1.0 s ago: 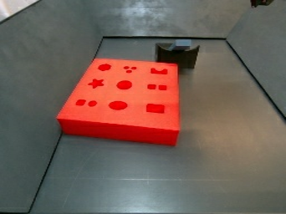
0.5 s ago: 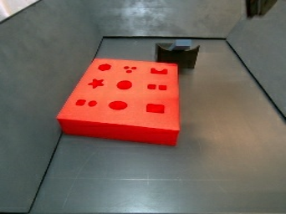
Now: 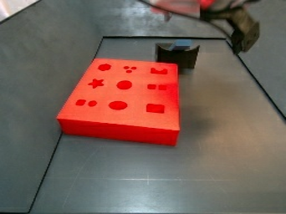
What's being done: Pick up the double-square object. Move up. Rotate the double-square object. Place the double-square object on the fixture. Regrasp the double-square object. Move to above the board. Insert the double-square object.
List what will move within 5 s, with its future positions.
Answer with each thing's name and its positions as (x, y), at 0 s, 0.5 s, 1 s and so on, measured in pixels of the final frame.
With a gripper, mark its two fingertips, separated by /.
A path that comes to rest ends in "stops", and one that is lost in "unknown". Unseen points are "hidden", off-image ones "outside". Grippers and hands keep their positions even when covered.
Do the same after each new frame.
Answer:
blue double-square peg: (180, 46) hidden hidden (172, 20) (169, 4) hidden hidden (149, 0) (145, 0) (151, 0) (166, 16)
gripper: (199, 20)/(169, 20) (195, 41)/(167, 42) (186, 47)/(173, 48) (181, 27)/(168, 26) (178, 3)/(163, 2) outside outside outside outside outside (185, 8)/(162, 4)

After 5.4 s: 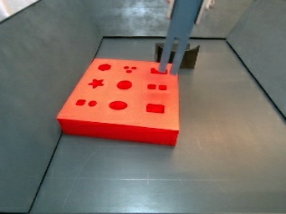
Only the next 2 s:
blue double-square peg: (179, 29) (178, 39) (167, 42) (165, 50) (163, 50)
gripper: (195, 25)/(174, 21) (194, 34)/(174, 30) (179, 35)/(160, 34) (178, 44)/(159, 42) (176, 44)/(157, 42)

